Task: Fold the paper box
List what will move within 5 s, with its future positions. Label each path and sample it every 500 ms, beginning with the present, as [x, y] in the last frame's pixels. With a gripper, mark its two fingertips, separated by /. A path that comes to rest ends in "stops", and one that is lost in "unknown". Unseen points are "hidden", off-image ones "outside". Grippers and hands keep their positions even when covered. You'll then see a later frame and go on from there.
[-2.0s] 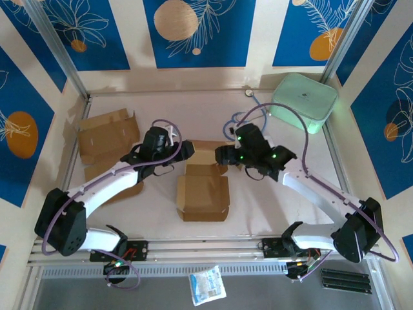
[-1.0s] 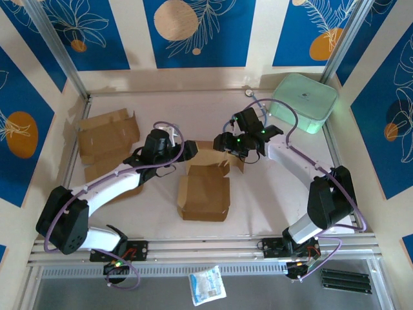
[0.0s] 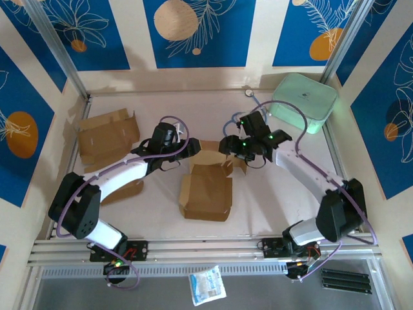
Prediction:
robot's left gripper: [190, 149]/[199, 146] [191, 150]/[200, 147] [191, 150]/[201, 147] [191, 149]/[200, 146] [188, 150]/[200, 146] [179, 144]/[192, 143] [212, 189]/[213, 189] [221, 198]/[221, 199] [227, 195]/[227, 195] [221, 192]/[221, 192] [208, 175]/[213, 175]
robot's right gripper: [222, 150]/[235, 154] [224, 171]/[241, 174] [217, 166]/[232, 168] [214, 167]/[227, 170] [235, 164]/[252, 166] [247, 169]/[261, 170] [246, 174]/[250, 174] [247, 171]/[247, 171] [240, 172]/[241, 172] [242, 177]/[242, 177] [242, 177]/[243, 177]

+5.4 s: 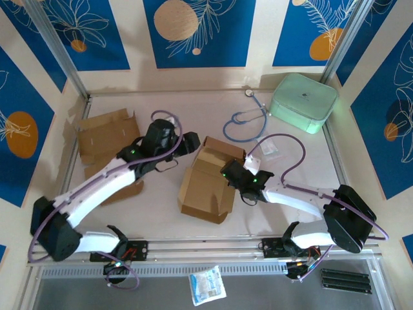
brown cardboard box: [212, 180] [214, 178] [213, 176] [215, 179] [217, 181] [219, 180] [221, 179] [218, 177] [215, 176] [216, 175] [219, 159]
robot's left gripper: [183, 144]/[197, 140] [204, 146]/[215, 142] [203, 148]/[214, 144] [200, 154]/[211, 150] [201, 153]/[212, 150] [201, 153]/[212, 150] [201, 153]/[212, 149] [194, 146]/[209, 142] [191, 146]/[204, 142] [192, 147]/[204, 142] [173, 138]/[192, 134]
robot's right gripper: [242, 177]/[243, 177] [241, 176]/[242, 176] [225, 172]/[231, 174] [215, 180]/[225, 178] [243, 170]/[255, 170] [236, 172]/[248, 171] [234, 161]/[241, 161] [234, 157]/[234, 157] [229, 156]/[231, 156] [227, 151]/[232, 150] [229, 142]/[229, 142]

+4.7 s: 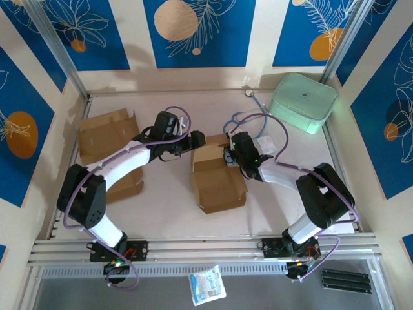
brown cardboard box: [217, 174] [220, 149] [222, 174] [225, 189] [227, 188] [228, 188] [227, 187] [226, 185] stops
robot's left gripper: [191, 147]/[205, 142] [152, 134]/[174, 132] [134, 152]/[158, 149] [146, 161]/[167, 158] [151, 147]/[172, 147] [171, 142]/[188, 147] [174, 143]/[190, 148] [177, 134]/[195, 137] [189, 127]/[204, 135] [196, 148]/[208, 156] [200, 159]/[204, 160]
robot's right gripper: [228, 149]/[229, 149] [220, 122]/[220, 121] [200, 182]/[200, 182] [202, 199]/[188, 180] [213, 158]/[233, 140] [260, 166]/[273, 180] [256, 175]/[265, 184] [258, 173]/[261, 175] [255, 167]/[255, 167] [253, 164]/[253, 164] [250, 162]/[250, 162]

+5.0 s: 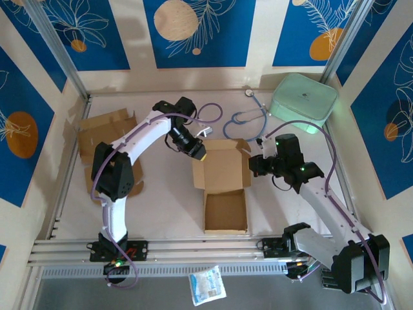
brown cardboard box: [223, 183] [221, 178] [218, 173] [217, 164] [218, 144] [218, 146] [221, 152] [221, 160] [223, 163] stops
robot's left gripper: [201, 159]/[203, 160] [200, 151]/[200, 151] [199, 147]/[199, 147] [199, 140]/[200, 141] [199, 123]/[200, 123] [200, 124]/[201, 124] [204, 132]/[205, 132] [202, 150]/[204, 150] [191, 165]/[200, 165] [181, 164]/[192, 163] [191, 146]/[205, 141]
robot's right gripper: [250, 161]/[250, 161] [245, 156]/[259, 152] [239, 155]/[250, 150] [242, 152]/[246, 150] [242, 131]/[243, 131] [239, 133]/[239, 133] [242, 139]/[243, 139] [243, 150]/[243, 150] [245, 167]/[247, 167] [242, 175]/[255, 175] [255, 146]/[270, 156]

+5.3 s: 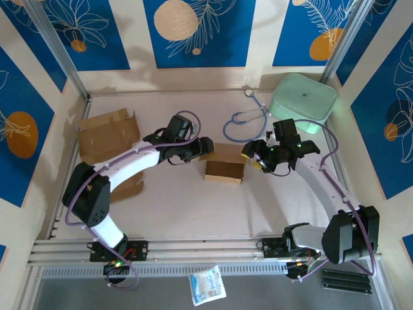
brown cardboard box: [225, 162] [224, 163] [224, 163] [224, 166] [218, 169] [210, 170] [203, 172] [207, 170] [209, 170] [204, 162] [198, 153]
robot's left gripper: [200, 155]/[212, 150] [203, 159]/[209, 157] [195, 162]/[208, 159] [199, 165]/[212, 164] [197, 164]/[211, 163] [186, 157]/[202, 156] [171, 161]/[186, 158] [182, 165]/[195, 162] [192, 164]/[202, 159] [197, 158]/[201, 154] [187, 145]/[194, 140]
robot's right gripper: [244, 154]/[254, 163] [243, 164]/[250, 170] [245, 159]/[257, 168] [238, 167]/[253, 174] [236, 166]/[251, 172] [219, 165]/[232, 169] [215, 168]/[222, 171] [222, 169]/[225, 171] [224, 169]/[227, 172] [222, 168]/[228, 172] [226, 154]/[243, 147]

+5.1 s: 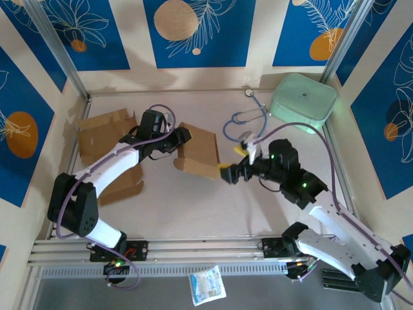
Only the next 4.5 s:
brown cardboard box: [197, 151] [192, 153] [191, 153] [199, 155] [210, 163] [209, 178] stops
robot's left gripper: [183, 143]/[191, 138] [177, 150]/[184, 141] [177, 151]/[182, 141] [168, 149]/[180, 134] [153, 128]/[170, 130] [161, 145]/[176, 154] [162, 146]/[177, 155] [169, 156]/[180, 167] [173, 170]/[184, 178] [180, 169]/[189, 176]
robot's right gripper: [219, 165]/[235, 149] [203, 179]/[206, 155] [201, 161]/[204, 146] [206, 162]/[209, 151] [227, 171]/[227, 159] [223, 182]/[222, 171] [218, 186]/[216, 168] [220, 177]/[224, 157] [231, 179]/[240, 171] [232, 174]/[237, 170]

